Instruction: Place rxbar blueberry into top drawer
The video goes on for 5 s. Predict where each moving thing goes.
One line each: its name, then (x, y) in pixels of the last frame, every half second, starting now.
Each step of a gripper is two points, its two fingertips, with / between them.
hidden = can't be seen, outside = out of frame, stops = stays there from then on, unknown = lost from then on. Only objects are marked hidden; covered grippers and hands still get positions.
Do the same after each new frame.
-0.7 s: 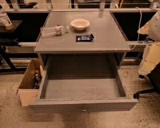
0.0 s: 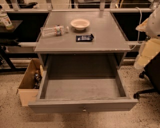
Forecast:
robot gripper: (137, 67)/(136, 29) (123, 53)/(123, 23) (108, 44)/(108, 19) (105, 45)/(106, 21) (98, 44)/(101, 22) (93, 44)/(98, 24) (89, 44)/(94, 26) (86, 44)/(91, 27) (83, 43)/(87, 30) (81, 42)/(83, 33) (80, 40)/(82, 34)

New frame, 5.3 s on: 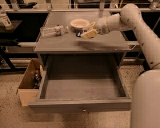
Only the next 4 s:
dark blue rxbar snack bar: (85, 34) (82, 32) (81, 34) (79, 48) (76, 62) (75, 73) (74, 81) stops
robot gripper: (82, 36)/(83, 29) (78, 35)/(80, 27) (76, 37)/(78, 29) (74, 51)/(75, 42) (72, 64)/(73, 56) (70, 76)/(72, 68) (70, 83)/(72, 76) (71, 83)/(72, 76) (71, 83)/(73, 76)

